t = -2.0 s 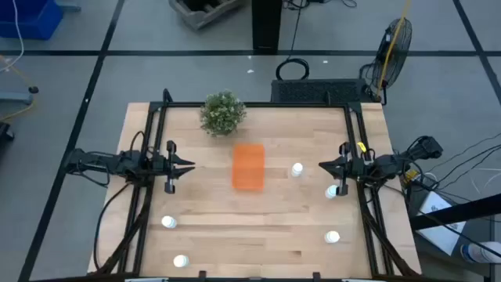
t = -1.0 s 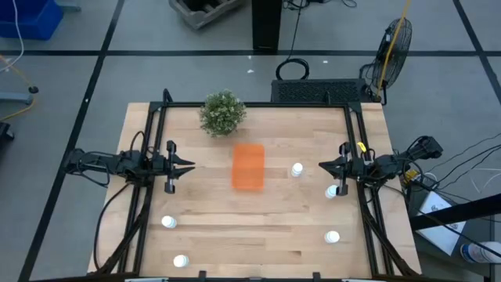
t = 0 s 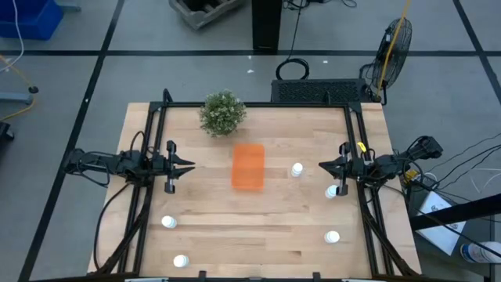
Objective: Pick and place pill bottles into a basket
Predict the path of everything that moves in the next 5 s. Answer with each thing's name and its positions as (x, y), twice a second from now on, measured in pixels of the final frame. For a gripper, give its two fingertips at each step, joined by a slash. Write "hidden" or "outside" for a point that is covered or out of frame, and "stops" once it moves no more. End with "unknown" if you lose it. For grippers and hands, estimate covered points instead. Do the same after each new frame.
white pill bottle: (297, 169) (297, 169) (297, 169) (297, 169) (297, 169) (297, 169) hidden hidden (297, 169) (297, 169) (287, 163)
robot's right gripper: (321, 163)/(321, 163) (321, 163)/(321, 163) (322, 163)/(322, 163) (315, 171)/(314, 170) (294, 175)/(295, 164) (285, 162)/(291, 151) (286, 164)/(294, 155) (291, 170)/(298, 161) (293, 170)/(300, 161) (295, 170)/(300, 164) (283, 167)/(287, 161)

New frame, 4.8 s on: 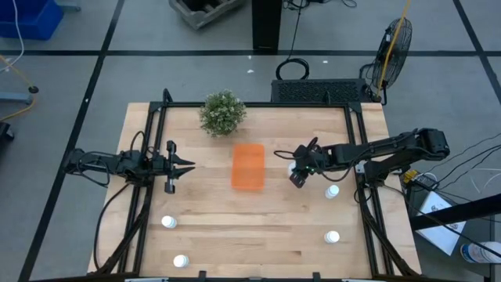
white pill bottle: (293, 168) (278, 155) (262, 140) (256, 145) (255, 149) (255, 153) (254, 157) stops
robot's right gripper: (291, 169)/(295, 164) (276, 156)/(280, 151) (266, 142)/(269, 136) (257, 146)/(261, 140) (252, 152)/(255, 146) (254, 156)/(257, 150) (254, 158)/(257, 151) (252, 158)/(256, 150) (258, 156)/(261, 148) (283, 170)/(287, 162) (310, 182)/(317, 174)

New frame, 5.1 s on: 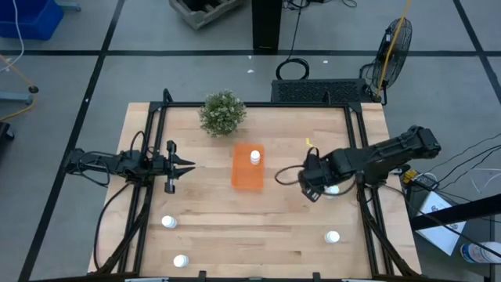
white pill bottle: (332, 191) hidden hidden hidden hidden (290, 179) (271, 163) (262, 141) (251, 138) (246, 149) (247, 161)
robot's right gripper: (317, 183)/(324, 175) (333, 190)/(344, 181) (330, 194)/(342, 185) (328, 195)/(338, 187) (326, 195)/(332, 191) (303, 189)/(307, 184) (274, 166)/(277, 160) (267, 144)/(269, 137) (258, 140)/(260, 132) (240, 146)/(242, 138) (253, 163)/(255, 156)

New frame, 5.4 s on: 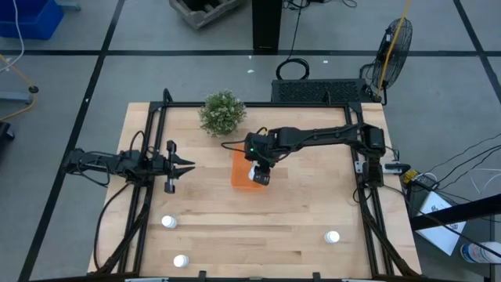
robot's right gripper: (256, 173)/(258, 167) (256, 175)/(257, 169) (256, 176)/(257, 169) (254, 177)/(256, 168) (265, 185)/(266, 177) (282, 209)/(284, 200) (295, 233)/(302, 221) (312, 237)/(323, 225) (324, 240)/(337, 230) (325, 242)/(337, 233) (327, 242)/(336, 235)

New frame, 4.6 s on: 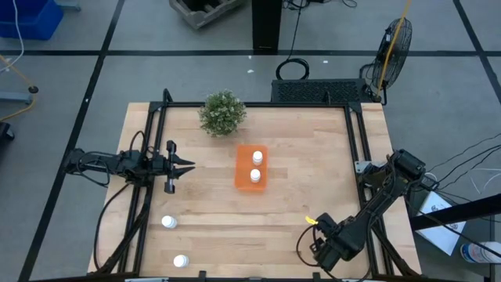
white pill bottle: hidden hidden hidden (281, 173) (255, 145) (241, 141) (241, 150) hidden hidden hidden hidden
robot's right gripper: (325, 242)/(337, 233) (327, 241)/(335, 235) (319, 233)/(326, 228) (289, 189)/(295, 183) (254, 149)/(259, 142) (242, 145)/(247, 140) (245, 153)/(250, 149) (254, 161)/(259, 156) (259, 166)/(264, 161) (260, 170)/(265, 164) (259, 173)/(263, 167)

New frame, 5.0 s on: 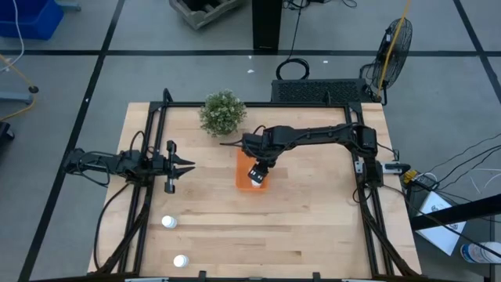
robot's right gripper: (259, 173)/(263, 167) (265, 173)/(268, 166) (266, 175)/(268, 167) (267, 176)/(270, 167) (272, 174)/(274, 167) (271, 176)/(271, 176) (299, 175)/(299, 175) (313, 173)/(313, 173) stops

